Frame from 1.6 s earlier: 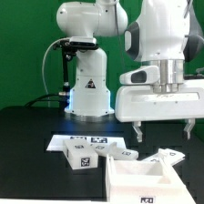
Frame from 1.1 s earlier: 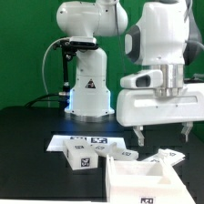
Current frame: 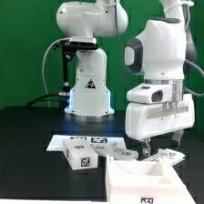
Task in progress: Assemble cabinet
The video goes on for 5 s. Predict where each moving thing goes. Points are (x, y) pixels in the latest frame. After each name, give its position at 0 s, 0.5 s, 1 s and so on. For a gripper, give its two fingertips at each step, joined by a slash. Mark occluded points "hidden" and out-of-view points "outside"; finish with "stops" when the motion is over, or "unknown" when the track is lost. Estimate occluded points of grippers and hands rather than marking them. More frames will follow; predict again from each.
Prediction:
white cabinet door with handle: (162, 159) (161, 160) (161, 160) (158, 159) (150, 149) (144, 146) (144, 145) (146, 144) (147, 145) stops
gripper: (151, 155)/(173, 149) (154, 159)/(174, 152) (159, 158)/(169, 154) (163, 156)/(165, 155) (159, 140)/(160, 139) (150, 139)/(151, 138) (147, 137)/(147, 136) (152, 137)/(151, 137) (153, 138)/(153, 137) (151, 138)/(151, 137) (151, 137)/(151, 137)

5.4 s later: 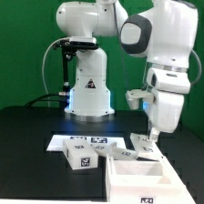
white cabinet door with handle: (146, 147) (145, 148) (142, 146) (144, 149) (145, 152) (149, 158) (148, 167) (149, 170) stops
white cabinet body: (142, 182) (142, 182) (140, 181) (141, 181) (142, 181) (141, 182) (136, 181) stops
gripper: (153, 140)/(153, 140) (152, 141)/(152, 140) (150, 140)/(149, 139) (153, 142)/(152, 141) (154, 146)/(153, 145) (158, 153)/(157, 151) (156, 160)/(155, 159) (158, 164)/(157, 162) (158, 165)/(156, 162) (160, 156)/(151, 143) (160, 158)/(148, 140)

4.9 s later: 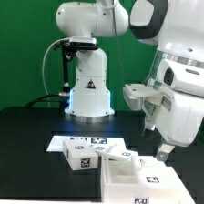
white cabinet door with handle: (114, 152) (114, 152) (114, 152) (114, 152) (114, 152) (114, 152) (114, 152) (114, 152) (117, 151) (122, 148) (127, 144)
gripper: (160, 158)/(148, 140) (144, 149)/(136, 131) (137, 147)/(132, 129) (116, 141)/(135, 131) (109, 136)/(142, 134) (108, 135)/(146, 138) (100, 139)/(133, 145) (99, 144)/(130, 150) (103, 150)/(132, 156) (111, 152)/(123, 154) (118, 152)/(121, 152)

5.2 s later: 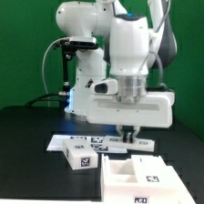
white cabinet door with handle: (128, 143) (125, 142) (129, 142) (127, 142) (125, 142) (119, 142) (115, 143) (116, 146) (116, 148) stops
gripper: (124, 146)/(127, 146) (129, 140)/(131, 140) (133, 139)/(135, 139) (135, 140)/(135, 139) (131, 139)/(130, 139) (124, 139)/(124, 138) (121, 140)/(121, 139) (120, 143)/(120, 142) (122, 144)/(122, 143) stops

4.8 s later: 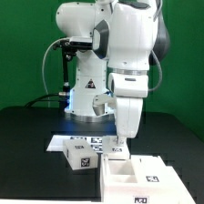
white cabinet door with handle: (116, 148) (116, 150) (117, 153) (117, 158) (122, 168) (123, 169) stops
gripper: (121, 144)/(121, 143) (124, 146)/(124, 145) (123, 151)/(123, 149) (123, 155)/(123, 154) (130, 167)/(130, 165) (131, 168)/(130, 167) (133, 159)/(130, 151) (130, 151)/(127, 140) (125, 146)/(129, 137) (113, 142)/(134, 136) (106, 144)/(143, 142)

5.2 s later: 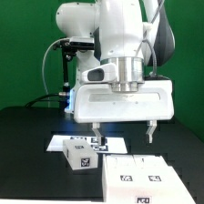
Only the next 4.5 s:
white cabinet door with handle: (153, 169) (153, 169) (153, 169) (153, 169) (152, 169) (152, 164) (153, 158) (155, 153) (154, 148) (151, 145)
white cabinet door with handle: (123, 169) (123, 169) (123, 169) (123, 169) (123, 169) (123, 164) (125, 157) (127, 152) (126, 147) (122, 144)
white cabinet body: (139, 181) (139, 181) (139, 181) (139, 181) (139, 181) (140, 176) (141, 169) (142, 163) (140, 156) (136, 151)
gripper: (105, 145)/(144, 143) (108, 150)/(146, 149) (102, 163)/(140, 163) (110, 173)/(148, 172) (118, 173)/(144, 172) (126, 172)/(136, 171) (132, 141)/(143, 141) (132, 130)/(142, 129) (131, 130)/(142, 129) (128, 116)/(139, 116)

